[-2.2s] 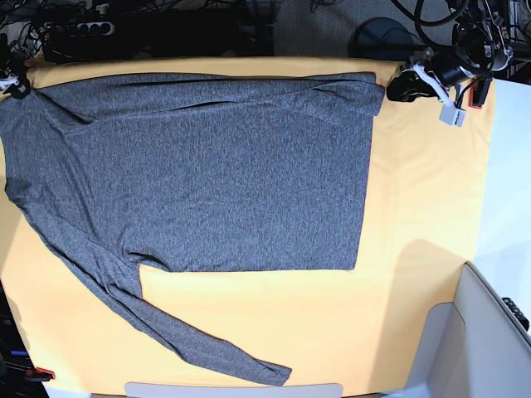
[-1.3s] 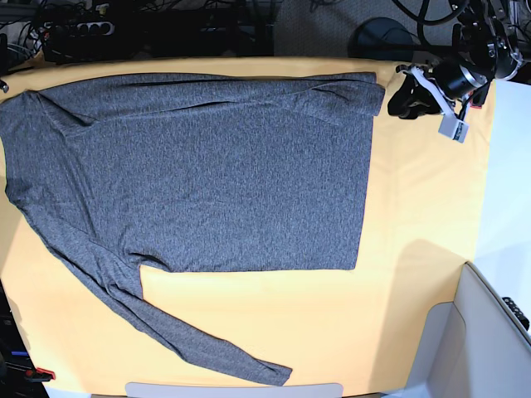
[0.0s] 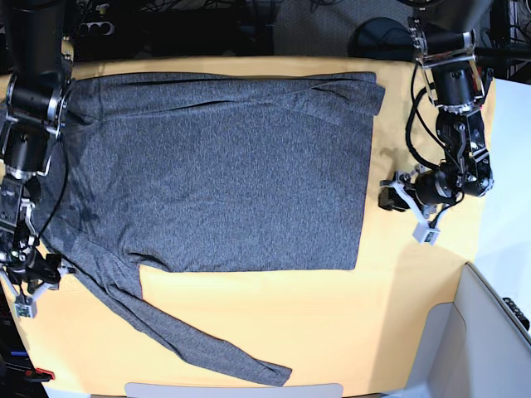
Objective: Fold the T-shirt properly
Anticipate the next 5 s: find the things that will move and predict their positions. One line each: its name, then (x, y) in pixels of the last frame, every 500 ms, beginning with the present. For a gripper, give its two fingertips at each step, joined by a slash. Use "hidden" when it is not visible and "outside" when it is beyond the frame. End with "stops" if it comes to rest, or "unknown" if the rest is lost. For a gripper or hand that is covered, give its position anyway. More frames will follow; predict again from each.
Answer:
robot's left gripper: (394, 203)/(382, 201) (402, 209)/(391, 208) (402, 209)/(391, 208) (403, 211)/(391, 210) (399, 212)/(388, 211) (398, 209)/(387, 209) (398, 207)/(387, 206) (398, 207)/(387, 206) (398, 207)/(387, 206) (387, 223)/(376, 223) (354, 244)/(342, 246)
robot's right gripper: (59, 278)/(43, 275) (54, 265)/(40, 261) (57, 245)/(43, 241) (52, 248)/(34, 240) (85, 266)/(50, 252) (67, 267)/(36, 250) (59, 242)/(26, 225) (79, 247)/(45, 234) (76, 246)/(61, 241) (76, 247)/(70, 245) (78, 246)/(72, 244)

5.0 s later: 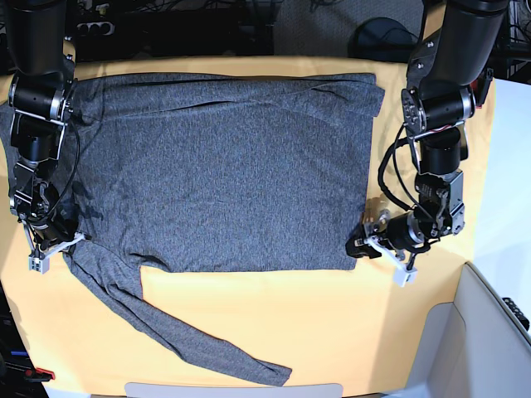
grey long-sleeved T-shirt: (184, 182) (184, 182) (184, 182) (184, 182) (184, 182) (184, 182) (184, 182) (184, 182) (185, 182) (184, 177) (182, 166)
robot's left gripper: (354, 244)/(342, 246) (331, 248)/(319, 250) (326, 248)/(325, 249) (329, 249)/(328, 249) (329, 247)/(328, 247) (329, 245)/(329, 245) (332, 244)/(331, 244) (332, 244)/(331, 244) (340, 244)/(339, 244) (351, 248)/(350, 248) (358, 235)/(357, 235)
robot's right gripper: (78, 246)/(72, 244) (78, 243)/(72, 241) (75, 242)/(73, 242) (71, 242)/(69, 241) (62, 247)/(43, 241) (70, 258)/(50, 250) (78, 249)/(62, 243) (71, 246)/(65, 244) (68, 242)/(66, 241) (61, 244)/(59, 244) (56, 224)/(55, 223)

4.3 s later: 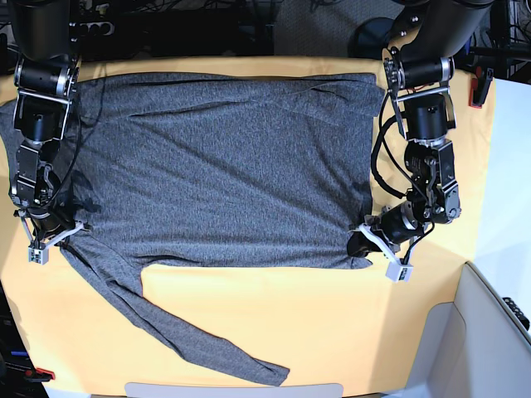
grey long-sleeved T-shirt: (185, 181) (183, 170) (180, 160) (178, 152) (176, 146) (173, 140) stops
robot's left gripper: (349, 252)/(348, 252) (355, 239)/(354, 239) (359, 219)/(358, 219) (357, 187)/(356, 186) (356, 168)/(355, 167) (357, 165)/(356, 164) (356, 154)/(355, 153) (366, 147)/(355, 142) (400, 158)/(388, 154) (401, 162)/(389, 158) (400, 162)/(387, 158)
robot's right gripper: (68, 242)/(67, 241) (56, 231)/(55, 231) (36, 207)/(35, 207) (40, 182)/(38, 182) (40, 175)/(39, 175) (37, 165)/(35, 165) (39, 162)/(38, 162) (48, 160)/(27, 158) (42, 158)/(20, 155) (24, 170)/(2, 165) (14, 217)/outside

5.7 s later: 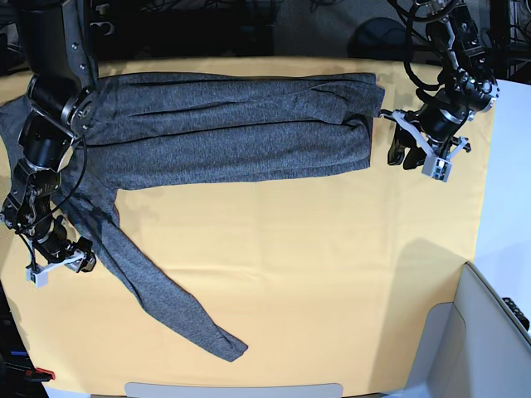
robot's right gripper: (93, 267)/(76, 257) (113, 262)/(97, 252) (124, 257)/(106, 250) (125, 253)/(123, 253) (118, 247)/(116, 247) (117, 241)/(115, 241) (134, 186)/(132, 187) (150, 134)/(148, 135) (183, 113)/(181, 114) (184, 98)/(169, 109) (187, 109)/(165, 125)

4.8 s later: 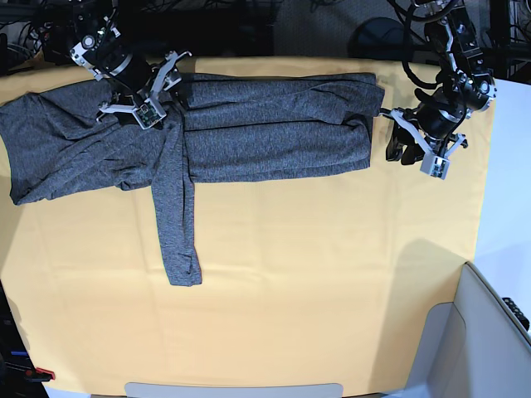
robot's right gripper: (187, 104)/(165, 119) (202, 149)/(177, 164) (160, 233)/(137, 230) (145, 237)/(129, 227) (158, 235)/(142, 223) (182, 234)/(164, 225) (181, 228)/(180, 227) (205, 230)/(203, 230) (273, 169)/(271, 171) (291, 149)/(290, 151) (301, 127)/(281, 151)

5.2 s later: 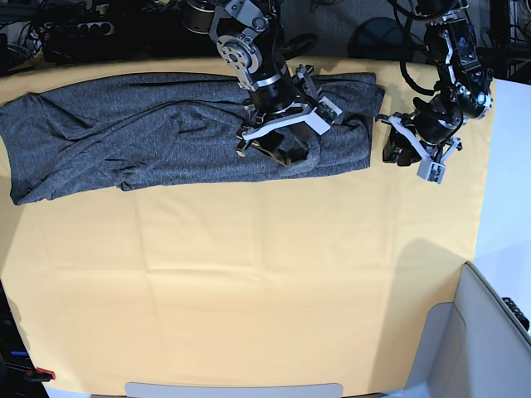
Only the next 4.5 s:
robot's left gripper: (394, 162)/(382, 159) (393, 161)/(382, 158) (393, 162)/(382, 158) (391, 157)/(380, 154) (391, 157)/(380, 154) (392, 157)/(381, 154) (405, 138)/(389, 132) (399, 126)/(385, 120) (383, 129)/(370, 123) (365, 130)/(350, 119)
robot's right gripper: (302, 126)/(282, 151) (288, 174)/(265, 186) (247, 160)/(246, 161) (297, 142)/(295, 143) (351, 116)/(350, 117) (335, 154)/(333, 155) (219, 185)/(218, 185) (136, 180)/(133, 180) (107, 162)/(97, 155) (109, 158)/(99, 150)

